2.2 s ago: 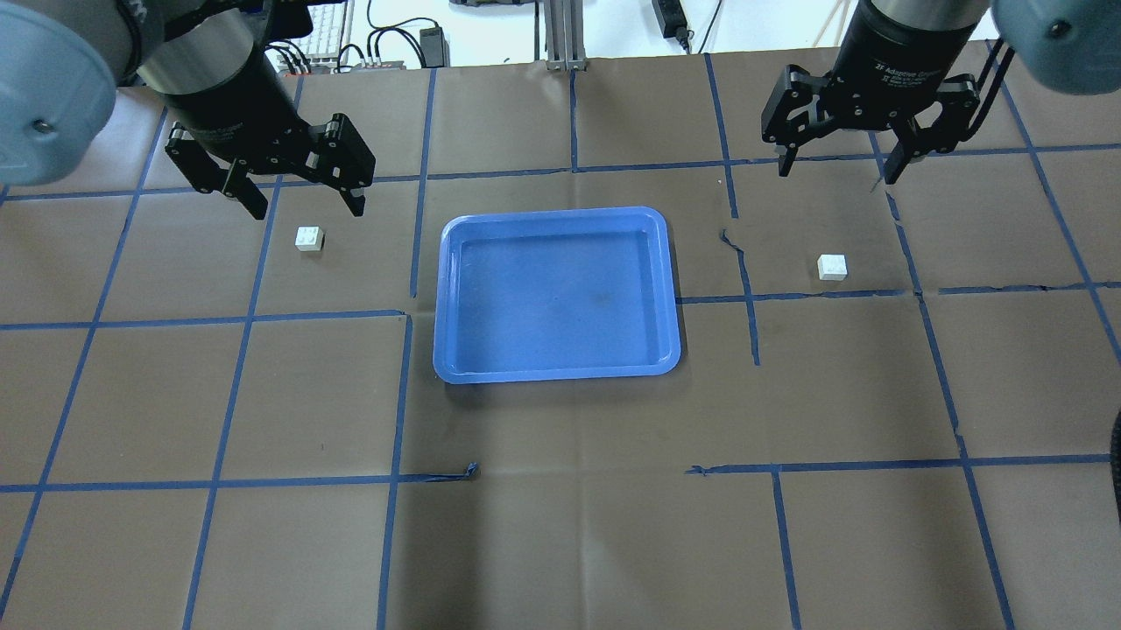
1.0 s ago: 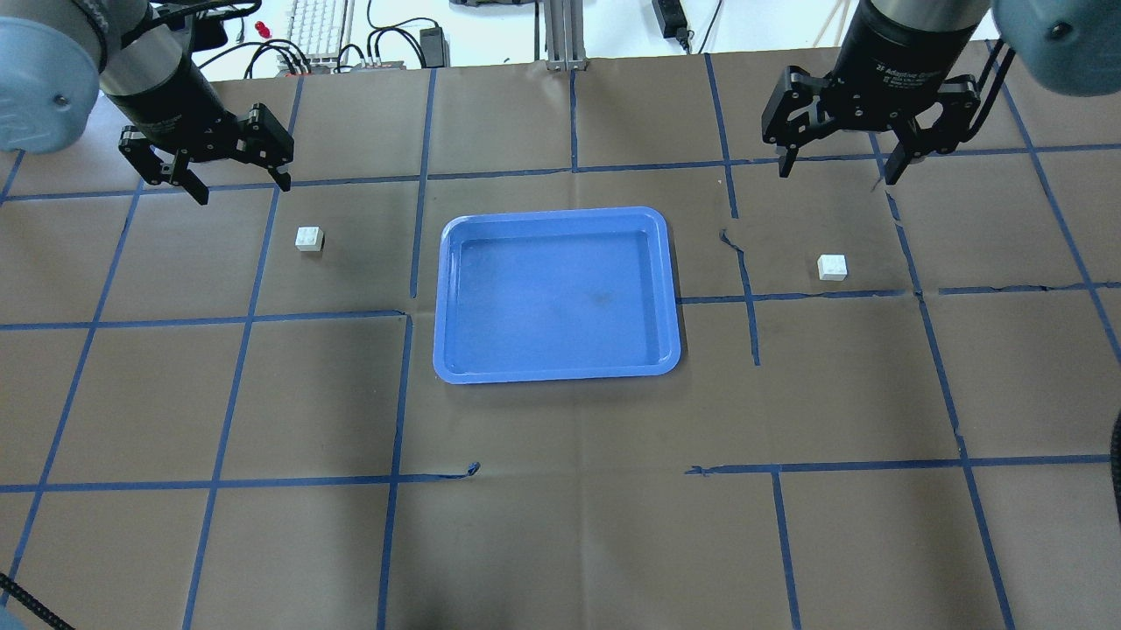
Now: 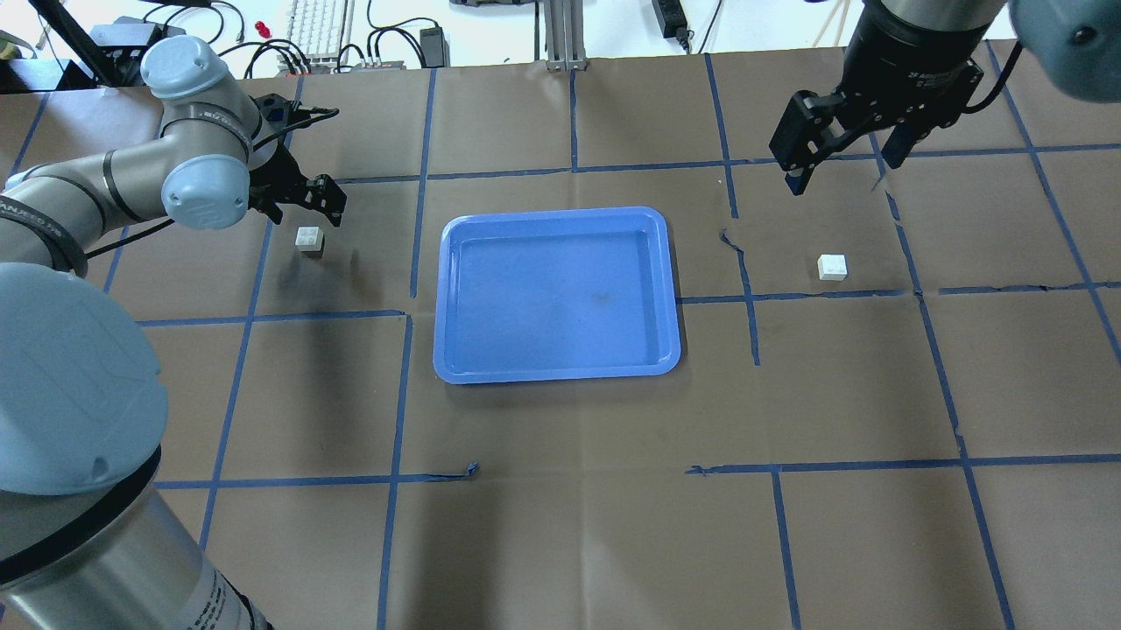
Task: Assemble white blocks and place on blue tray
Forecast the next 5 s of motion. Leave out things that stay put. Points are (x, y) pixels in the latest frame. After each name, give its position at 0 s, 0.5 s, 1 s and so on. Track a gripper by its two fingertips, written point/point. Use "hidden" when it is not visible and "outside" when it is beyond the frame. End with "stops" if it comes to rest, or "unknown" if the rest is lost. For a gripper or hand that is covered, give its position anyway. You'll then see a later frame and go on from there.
white block: (308, 240) (308, 240) (306, 234) (355, 221) (425, 227) (482, 248) (525, 273) (538, 294) (538, 299) stops
robot's left gripper: (281, 217)/(335, 219) (290, 231)/(333, 232) (298, 233)/(319, 234) (336, 211)/(356, 216) (428, 221)/(441, 235) (485, 234)/(487, 255) (535, 266)/(534, 286) (541, 285)/(540, 305) (539, 288)/(538, 309) (538, 291)/(537, 313) (531, 250)/(530, 304)
robot's right gripper: (796, 188)/(885, 165) (815, 208)/(869, 154) (876, 193)/(885, 128) (941, 158)/(932, 98) (928, 193)/(917, 140) (893, 247)/(884, 192) (859, 266)/(852, 210) (853, 282)/(850, 230) (852, 292)/(848, 242) (847, 299)/(841, 250) (843, 297)/(839, 252)

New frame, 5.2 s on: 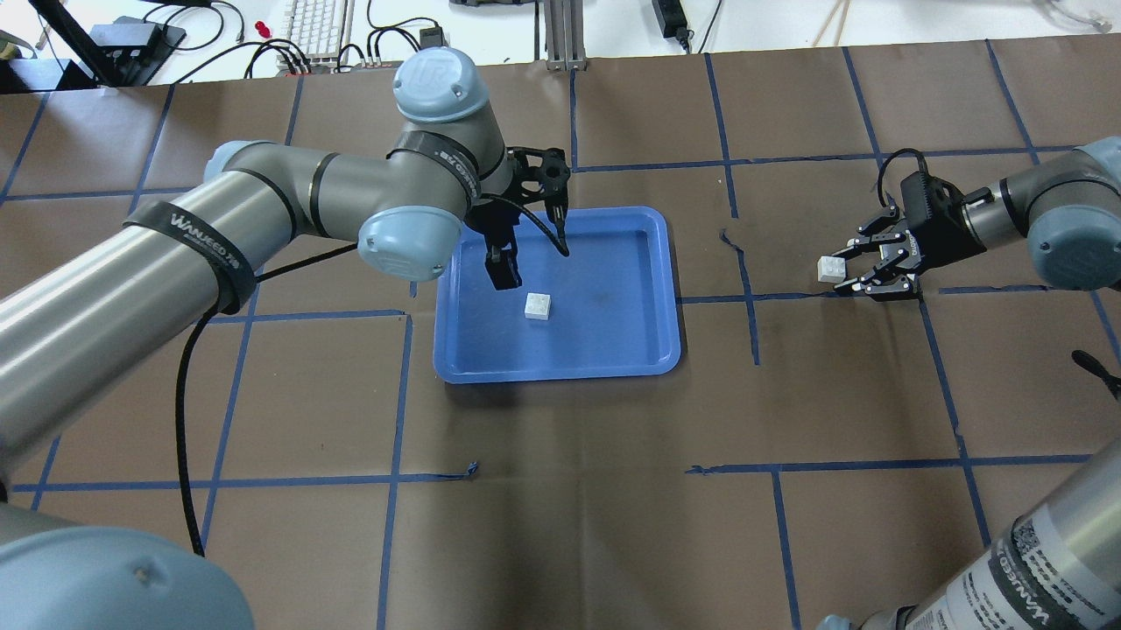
white block: (832, 266) (832, 266) (826, 249) (772, 253) (712, 260) (665, 259) (617, 257) (597, 276) (579, 295) (568, 306) (565, 307)
robot's left gripper: (510, 226)/(513, 282) (409, 198)/(428, 255) (328, 221)/(380, 264) (268, 259)/(352, 278) (275, 266)/(365, 269) (265, 254)/(356, 254) (251, 248)/(343, 248) (252, 248)/(344, 248) (254, 245)/(346, 245) (261, 238)/(350, 237) (263, 228)/(352, 228)
robot's right gripper: (839, 290)/(836, 259) (838, 282)/(836, 263) (839, 259)/(837, 238) (779, 262)/(775, 239) (702, 277)/(698, 254) (659, 267)/(659, 244) (620, 270)/(622, 248) (589, 293)/(592, 272) (579, 310)/(582, 289) (572, 318)/(574, 297) (569, 321)/(571, 300)

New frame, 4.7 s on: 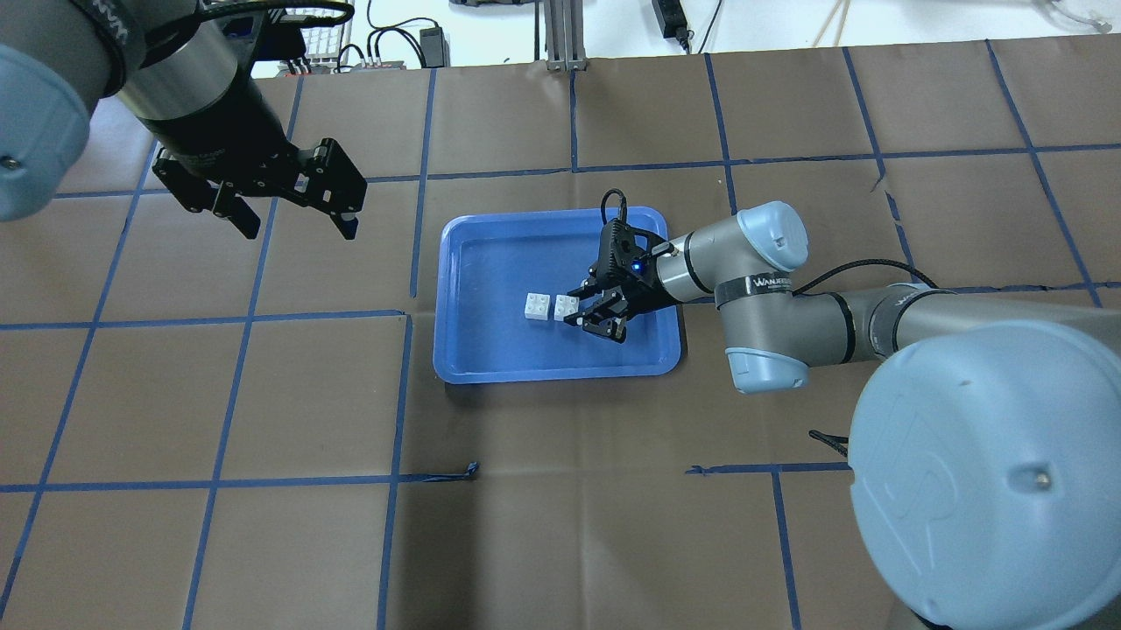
robot's left gripper: (262, 233)/(350, 233) (262, 223)/(351, 223) (262, 215)/(350, 215) (267, 222)/(354, 222) (274, 237)/(361, 239) (292, 249)/(377, 252) (284, 246)/(378, 255) (249, 234)/(352, 252) (262, 189)/(361, 204) (275, 166)/(368, 177) (232, 183)/(324, 188)

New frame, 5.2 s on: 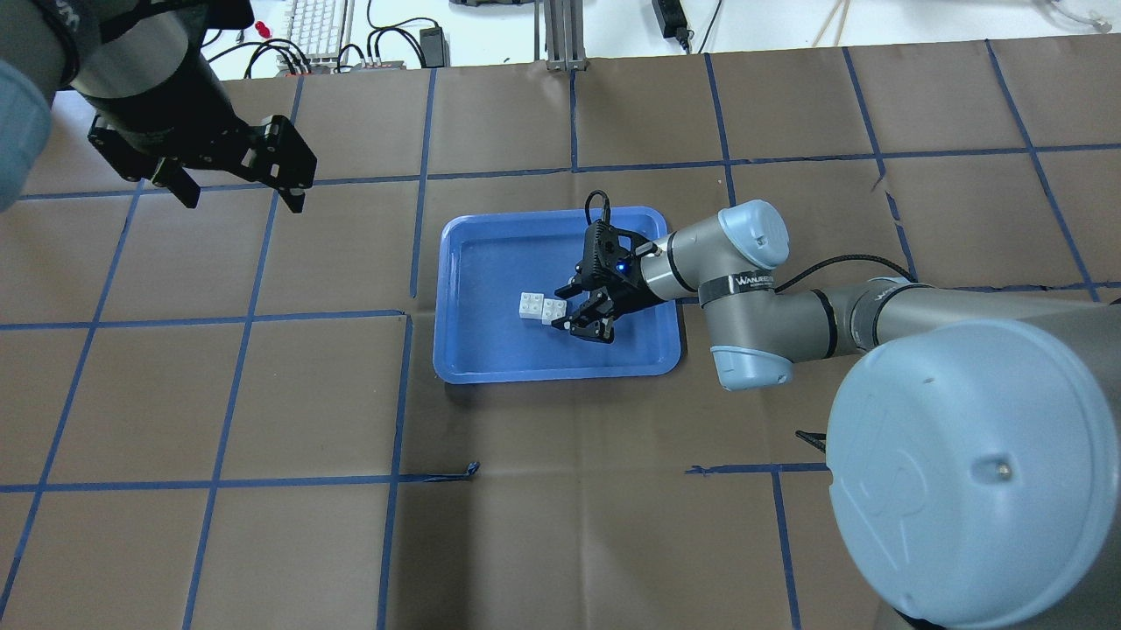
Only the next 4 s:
robot's left gripper: (204, 199)/(299, 203) (197, 203)/(293, 207) (242, 202)/(331, 202) (249, 219)/(338, 217) (243, 221)/(333, 218) stops
robot's right gripper: (558, 324)/(561, 297) (558, 323)/(562, 294) (558, 316)/(561, 287) (557, 311)/(564, 276) (577, 285)/(596, 234) (678, 272)/(715, 227) (794, 224)/(867, 196) (812, 187)/(910, 180) (797, 183)/(896, 176)

